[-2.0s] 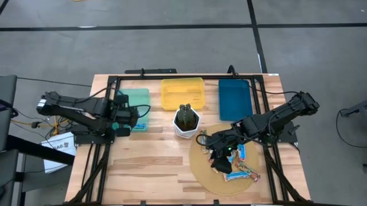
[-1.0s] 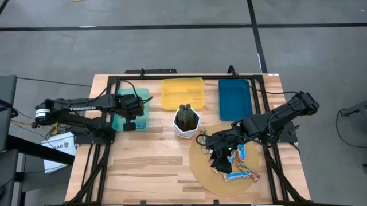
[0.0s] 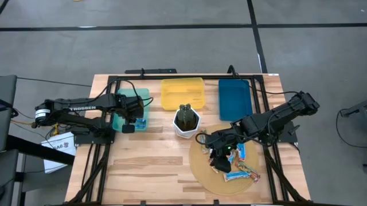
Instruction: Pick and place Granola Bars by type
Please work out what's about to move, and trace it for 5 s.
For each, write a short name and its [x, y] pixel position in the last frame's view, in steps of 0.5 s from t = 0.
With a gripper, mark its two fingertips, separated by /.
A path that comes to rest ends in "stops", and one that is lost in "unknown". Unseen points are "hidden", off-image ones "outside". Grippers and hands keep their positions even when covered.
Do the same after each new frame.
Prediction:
blue and silver granola bar: hidden hidden [222, 156] [222, 156] [222, 156] [222, 156] [222, 156] [221, 156] [221, 156] [219, 156] [218, 146]
robot's left gripper: [137, 118]/[137, 120] [141, 120]/[141, 122] [158, 120]/[158, 122] [166, 125]/[166, 126] [163, 129]/[163, 130] stops
robot's right gripper: [211, 165]/[211, 159] [215, 165]/[215, 158] [231, 161]/[232, 154] [238, 154]/[240, 148] [234, 146]/[237, 141] [231, 146]/[234, 141] [234, 146]/[237, 141] [234, 145]/[235, 144] [235, 145]/[235, 145] [230, 147]/[230, 147] [224, 144]/[224, 144]

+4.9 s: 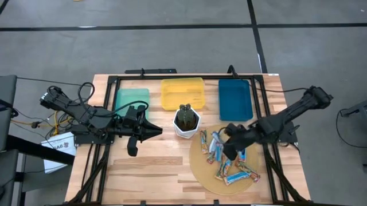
blue and silver granola bar: [218, 146] [218, 145] [217, 144] [216, 145] [204, 154] [197, 142] [196, 137] [196, 133] stops
robot's left gripper: [162, 130]/[162, 132] [162, 130]/[162, 132] [162, 130]/[162, 132] [162, 130]/[162, 132] [171, 137]/[171, 139] [177, 139]/[177, 140] [179, 133]/[179, 135] [184, 127]/[183, 136] [193, 125]/[192, 136] [197, 122]/[197, 132] [198, 127]/[198, 132]
robot's right gripper: [224, 145]/[224, 145] [231, 144]/[231, 144] [232, 149]/[232, 149] [221, 154]/[221, 154] [207, 157]/[207, 157] [199, 147]/[199, 147] [197, 140]/[197, 140] [197, 138]/[197, 138] stops

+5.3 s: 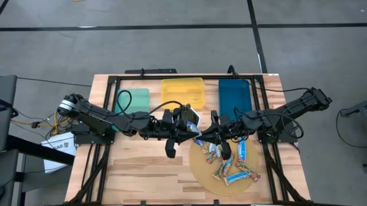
blue and silver granola bar: [195, 133] [181, 130] [167, 128] [151, 123] [127, 111] [123, 112] hidden hidden [128, 124] [132, 123] [131, 122]
robot's left gripper: [198, 130]/[198, 132] [198, 132]/[198, 134] [185, 133]/[185, 135] [153, 119]/[153, 121] [131, 108]/[131, 110] [127, 113]/[127, 115] [126, 117]/[127, 119] [126, 117]/[126, 119] [131, 120]/[131, 121] [135, 119]/[135, 120] [135, 124]/[135, 125]
robot's right gripper: [197, 138]/[197, 138] [198, 144]/[196, 135] [202, 150]/[200, 140] [209, 155]/[208, 145] [211, 154]/[210, 145] [208, 146]/[208, 137] [208, 140]/[209, 131] [207, 138]/[209, 130] [207, 138]/[209, 129] [207, 137]/[209, 128] [206, 135]/[209, 126]

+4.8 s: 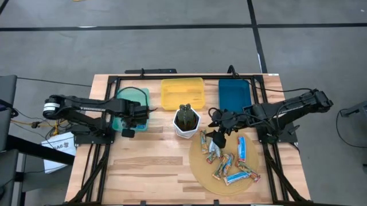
robot's left gripper: [136, 122]/[135, 123] [135, 125]/[135, 126] [135, 123]/[134, 128] [139, 118]/[139, 123] [138, 107]/[139, 113] [126, 104]/[125, 109] [129, 113]/[127, 119] [132, 111]/[130, 117] [134, 112]/[132, 117] [138, 117]/[137, 122] [142, 121]/[141, 127]
robot's right gripper: [206, 135]/[209, 126] [206, 135]/[209, 126] [206, 135]/[209, 126] [207, 135]/[210, 127] [208, 135]/[211, 127] [208, 135]/[211, 127] [208, 135]/[211, 127] [210, 137]/[213, 129] [213, 139]/[215, 131] stops

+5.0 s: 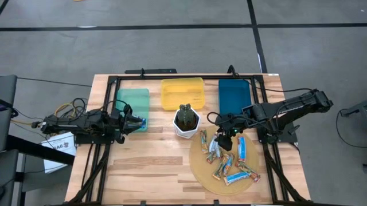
robot's left gripper: [142, 121]/[141, 127] [142, 127]/[141, 132] stops
robot's right gripper: [215, 140]/[217, 132] [216, 140]/[218, 132] [216, 140]/[218, 132] [216, 140]/[218, 132] [219, 147]/[223, 141] [226, 149]/[230, 143] [241, 153]/[248, 148] [239, 149]/[247, 146] [237, 147]/[245, 145] [239, 145]/[244, 144] [238, 144]/[239, 144]

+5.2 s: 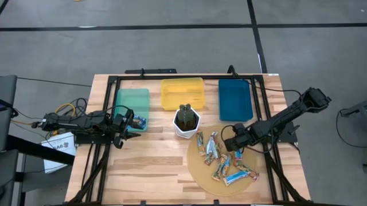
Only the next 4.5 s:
blue and pink granola bar: [238, 148] [224, 135] [221, 104] [224, 88] [215, 84] [207, 83] [198, 87] [196, 90] [195, 92] [193, 92]
robot's right gripper: [235, 144]/[236, 143] [222, 130]/[222, 130] [220, 100]/[220, 100] [223, 84]/[223, 84] [220, 81]/[221, 81] [203, 79]/[203, 78] [195, 84]/[196, 83] [194, 90]/[195, 89] [195, 89]/[197, 88] [197, 87]/[198, 86]

